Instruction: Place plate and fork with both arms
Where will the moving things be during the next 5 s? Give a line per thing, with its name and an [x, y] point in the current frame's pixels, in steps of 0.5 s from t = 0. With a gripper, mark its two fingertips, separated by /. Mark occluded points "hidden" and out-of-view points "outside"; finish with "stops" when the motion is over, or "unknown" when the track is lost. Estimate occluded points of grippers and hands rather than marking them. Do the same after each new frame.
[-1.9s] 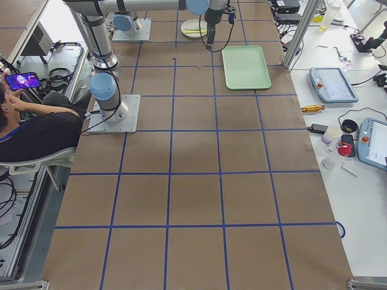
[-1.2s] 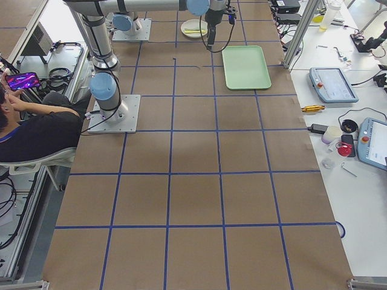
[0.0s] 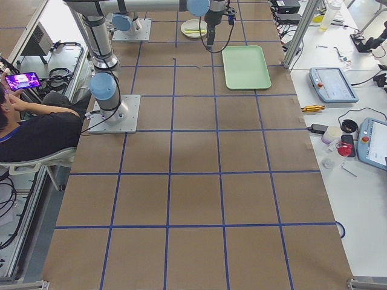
robot's left gripper: outside/[208, 1] outside/[208, 2] outside/[208, 2] outside/[207, 3] outside/[207, 3] outside/[207, 1] outside/[206, 2] outside/[207, 0] [201, 2]/[202, 8] [198, 13]/[197, 18] [195, 17]/[194, 21]
robot's right gripper: [208, 38]/[208, 50] [208, 39]/[208, 50] [208, 39]/[208, 50] [208, 39]/[208, 51] [208, 39]/[208, 51] [208, 39]/[208, 51] [208, 40]/[208, 51] [208, 42]/[208, 53] [207, 44]/[206, 55] [206, 46]/[205, 57] [205, 47]/[204, 58]

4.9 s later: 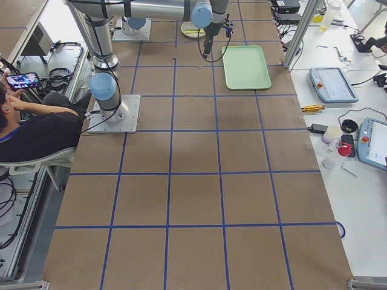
round white plate: [194, 28] [195, 28] hidden hidden hidden [246, 57] [245, 60] [244, 63] stops
yellow fork: [194, 31] [195, 31] hidden hidden hidden [244, 60] [243, 64] [242, 67] stops
pale green spoon: [193, 28] [194, 28] hidden hidden hidden [242, 56] [242, 59] [241, 62] stops
robot's left gripper: [196, 17]/[195, 21] [196, 18]/[196, 18] [203, 13]/[203, 13] [220, 13]/[220, 13] [238, 35]/[238, 35] [241, 51]/[241, 51] [239, 54]/[240, 54] [241, 41]/[243, 45] [231, 16]/[232, 22] [225, 8]/[226, 13] [224, 8]/[225, 14]
robot's right gripper: [205, 47]/[204, 58] [205, 47]/[204, 58] [206, 48]/[205, 59] [206, 48]/[205, 59] [206, 47]/[205, 58] [206, 46]/[205, 58] [206, 46]/[205, 57] [218, 45]/[217, 57] [239, 47]/[239, 59] [244, 57]/[245, 65] [243, 64]/[244, 70]

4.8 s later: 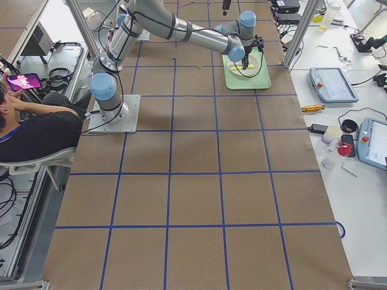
yellow fork: [242, 68] [242, 68] [242, 68] [242, 67] [243, 66] [244, 66] [247, 72] [249, 78] [249, 81] stops
robot's left gripper: [224, 8]/[225, 14] [224, 8]/[225, 14] [225, 8]/[226, 14] [226, 8]/[227, 14] [226, 8]/[227, 14] [226, 7]/[227, 13] [226, 8]/[227, 14] [226, 9]/[227, 14] [226, 6]/[227, 12] outside/[223, 5] outside/[215, 3]
robot's right gripper: [243, 63]/[244, 69] [242, 65]/[243, 71] [241, 66]/[242, 72] [240, 66]/[241, 71] [241, 67]/[241, 69] [244, 62]/[244, 64] [249, 67]/[249, 70] [247, 77]/[247, 79] [246, 70]/[247, 79] [234, 54]/[235, 66] [217, 38]/[218, 49]

